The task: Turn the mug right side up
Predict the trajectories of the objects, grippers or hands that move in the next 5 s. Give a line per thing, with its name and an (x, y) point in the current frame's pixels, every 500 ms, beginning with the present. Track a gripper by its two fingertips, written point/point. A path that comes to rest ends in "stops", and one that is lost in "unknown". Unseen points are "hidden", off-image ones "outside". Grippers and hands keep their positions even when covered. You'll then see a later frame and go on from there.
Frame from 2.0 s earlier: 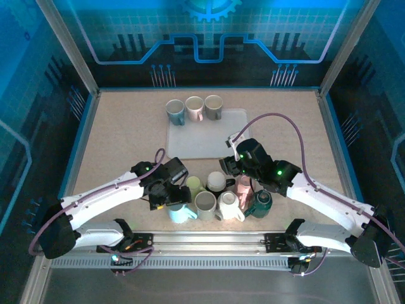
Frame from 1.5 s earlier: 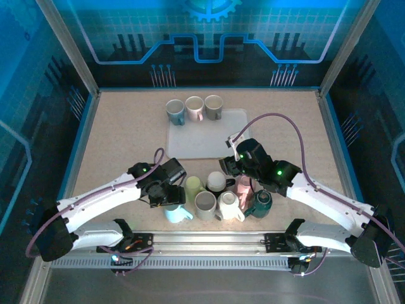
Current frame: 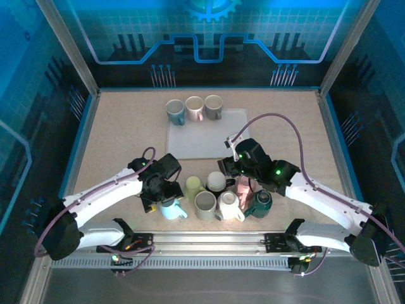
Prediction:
light blue mug: (171, 208) (169, 206) (161, 191) (159, 162) (165, 148) (166, 144) (175, 148) (177, 150) (185, 150) (216, 141) (238, 131)
robot's left gripper: (156, 208)/(177, 199) (159, 211)/(177, 202) (152, 195)/(169, 189) (151, 166)/(165, 164) (160, 153)/(170, 154) (159, 148)/(168, 151) (170, 151)/(178, 156) (172, 154)/(180, 160) (159, 155)/(171, 163) (145, 160)/(162, 166) (140, 170)/(159, 176)
robot's right gripper: (222, 160)/(234, 154) (221, 161)/(233, 155) (220, 161)/(232, 155) (216, 159)/(228, 152) (215, 157)/(221, 153) (212, 161)/(216, 156) (198, 160)/(199, 157) (191, 160)/(191, 159) (200, 154)/(200, 154) (226, 151)/(228, 150) (244, 141)/(247, 140)

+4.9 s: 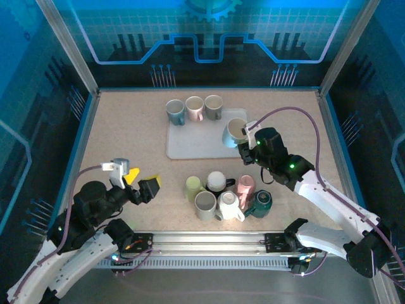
light blue mug: (235, 133) (246, 123) (240, 121) (236, 114) (235, 111) stops
robot's left gripper: (140, 169)/(159, 175) (140, 171)/(159, 178) (143, 172)/(161, 180) (143, 171)/(162, 180) (143, 171)/(162, 180) (144, 171)/(162, 180) (144, 171)/(162, 180) (144, 171)/(164, 178) (146, 171)/(168, 175) (153, 171)/(175, 173) (164, 181)/(187, 176)
robot's right gripper: (241, 144)/(244, 143) (252, 131)/(254, 130) (244, 132)/(246, 131) (238, 121)/(241, 120) (236, 118)/(241, 116) (235, 117)/(241, 116) (232, 123)/(244, 120) (239, 113)/(254, 110) (217, 148)/(231, 141) (227, 157)/(242, 151) (232, 163)/(246, 157)

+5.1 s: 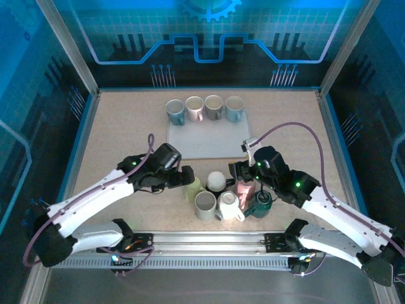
light green mug: (194, 189) (194, 189) (194, 189) (186, 193) (183, 195) (182, 196) stops
robot's left gripper: (167, 184)/(190, 178) (174, 187)/(196, 180) (178, 186)/(201, 180) (175, 186)/(193, 181) (169, 187)/(187, 186) (171, 184)/(190, 191) (176, 184)/(193, 196) (175, 184)/(192, 194) (174, 188)/(188, 194) stops
robot's right gripper: (232, 163)/(247, 157) (234, 166)/(248, 160) (233, 167)/(247, 160) (232, 169)/(246, 163) (231, 169)/(245, 163) (228, 172)/(242, 166) (227, 172)/(240, 166) stops

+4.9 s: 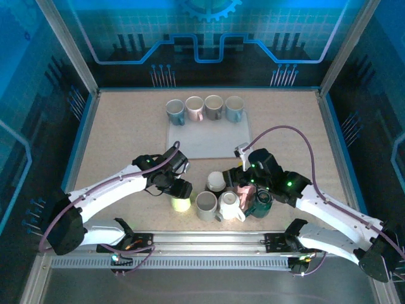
light green mug: (180, 199) (180, 199) (180, 199) (180, 199) (180, 199) (179, 199) (162, 176) (165, 154) (173, 154) (175, 155) (177, 157)
robot's left gripper: (174, 189)/(187, 193) (165, 190)/(188, 192) (163, 199)/(184, 184) (163, 204)/(180, 185) (171, 206)/(186, 189) (173, 205)/(184, 191) (152, 180)/(166, 168) (159, 156)/(173, 160) (166, 151)/(178, 163) (168, 152)/(180, 164) (170, 153)/(182, 165)
robot's right gripper: (225, 172)/(238, 165) (225, 172)/(238, 165) (223, 173)/(236, 166) (223, 173)/(236, 167) (224, 175)/(237, 169) (224, 175)/(237, 169) (223, 170)/(236, 164) (221, 164)/(231, 159) (208, 163)/(211, 160) (194, 168)/(195, 166) (191, 164)/(191, 164)

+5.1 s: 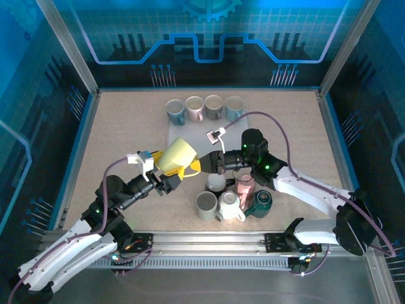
light green mug: (177, 157) (193, 145) (189, 137) (179, 132) (174, 129) stops
robot's left gripper: (170, 154)/(182, 167) (146, 150)/(166, 163) (127, 164)/(150, 171) (125, 168)/(148, 174) (123, 168)/(147, 173) (124, 168)/(148, 173) (124, 168)/(148, 173) (130, 169)/(153, 174) (147, 166)/(170, 172) (189, 169)/(210, 180) (203, 172)/(223, 184)
robot's right gripper: (192, 165)/(193, 165) (210, 155)/(212, 154) (199, 147)/(201, 145) (184, 139)/(186, 138) (181, 135)/(182, 134) (180, 136)/(184, 132) (180, 137)/(189, 129) (190, 141)/(201, 132) (216, 148)/(228, 141) (239, 146)/(252, 142) (247, 150)/(260, 147)

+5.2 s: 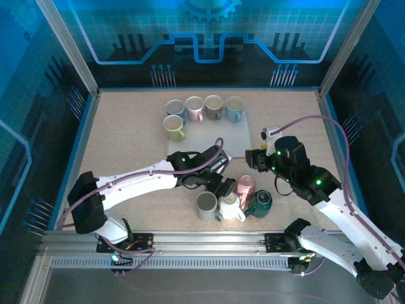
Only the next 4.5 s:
black and white mug: (217, 184) (217, 184) (217, 184) (213, 183) (205, 176) (195, 166) (190, 158) (188, 156) (182, 160) (181, 162)
robot's left gripper: (209, 173)/(228, 186) (207, 170)/(225, 185) (207, 172)/(225, 184) (199, 175)/(217, 186) (201, 175)/(216, 183) (191, 167)/(206, 174) (179, 158)/(190, 160) (180, 154)/(189, 160) (174, 152)/(185, 171) (171, 154)/(182, 174)
robot's right gripper: (248, 151)/(262, 147) (249, 153)/(262, 149) (248, 155)/(261, 152) (247, 158)/(260, 154) (245, 158)/(258, 154) (242, 158)/(254, 155) (231, 157)/(241, 154) (220, 157)/(226, 157) (221, 156)/(224, 164) (212, 162)/(213, 169)

